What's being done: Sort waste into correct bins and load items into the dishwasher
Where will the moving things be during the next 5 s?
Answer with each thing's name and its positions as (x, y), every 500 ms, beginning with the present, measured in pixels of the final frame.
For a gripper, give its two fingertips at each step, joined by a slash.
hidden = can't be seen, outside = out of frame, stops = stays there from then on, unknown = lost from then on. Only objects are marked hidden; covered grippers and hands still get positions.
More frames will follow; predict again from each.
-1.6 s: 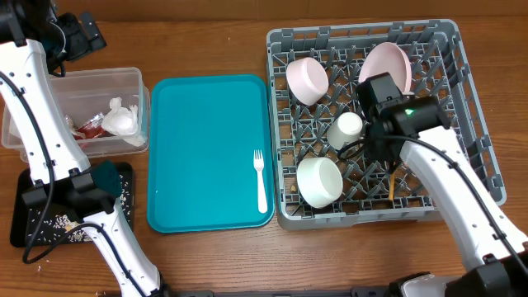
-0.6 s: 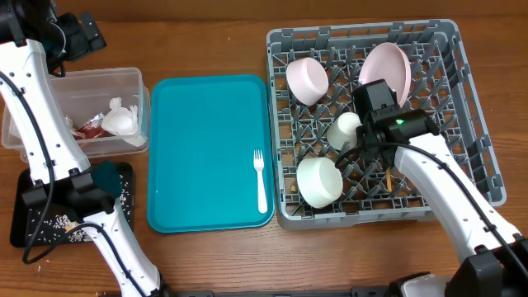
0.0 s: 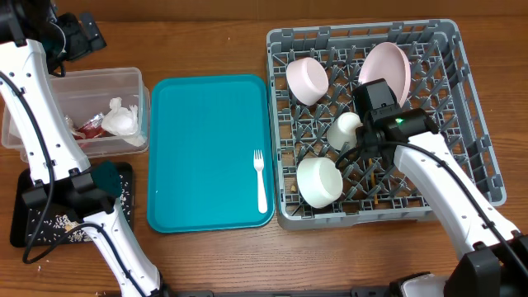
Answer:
white plastic fork: (261, 181) (261, 181) (261, 181) (261, 181) (261, 181) (261, 181) (260, 181) (255, 183) (248, 184) (255, 171) (336, 139)
robot's right gripper: (374, 142)/(397, 137) (344, 128)/(360, 125) (263, 143)/(272, 141) (239, 170)/(245, 169) (253, 174)/(260, 173) (253, 174)/(263, 173) (252, 176)/(262, 175) (250, 180)/(257, 179) (251, 182)/(253, 181) (241, 171)/(243, 170) (334, 143)/(336, 143)

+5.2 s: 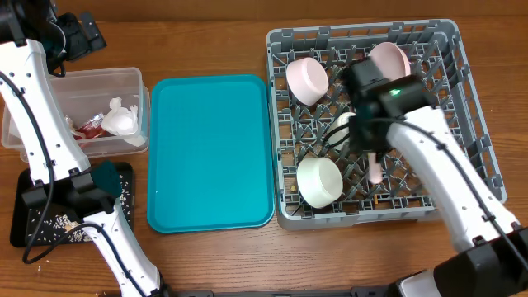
white plastic fork: (370, 143) (386, 154) (381, 178) stops
robot's right gripper: (371, 144)/(373, 143) (388, 152)/(390, 152) (383, 151)/(393, 150) (342, 117)/(359, 116) (317, 78)/(357, 72) (317, 78)/(356, 72) (322, 83)/(362, 77) (396, 121)/(457, 96) (395, 164)/(453, 147) (369, 172)/(416, 155) (365, 174)/(408, 163)

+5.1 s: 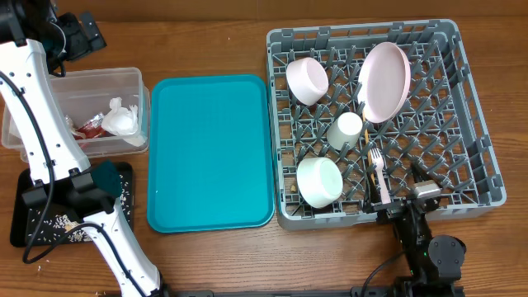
robot's left gripper: (60, 64)/(102, 42) (60, 64)/(101, 42) (60, 64)/(101, 42) (60, 64)/(101, 42) (38, 53)/(85, 29) (44, 58)/(106, 38) (132, 127)/(189, 125) (138, 184)/(191, 183) (147, 136)/(195, 138) (150, 156)/(193, 157) (137, 170)/(179, 166)

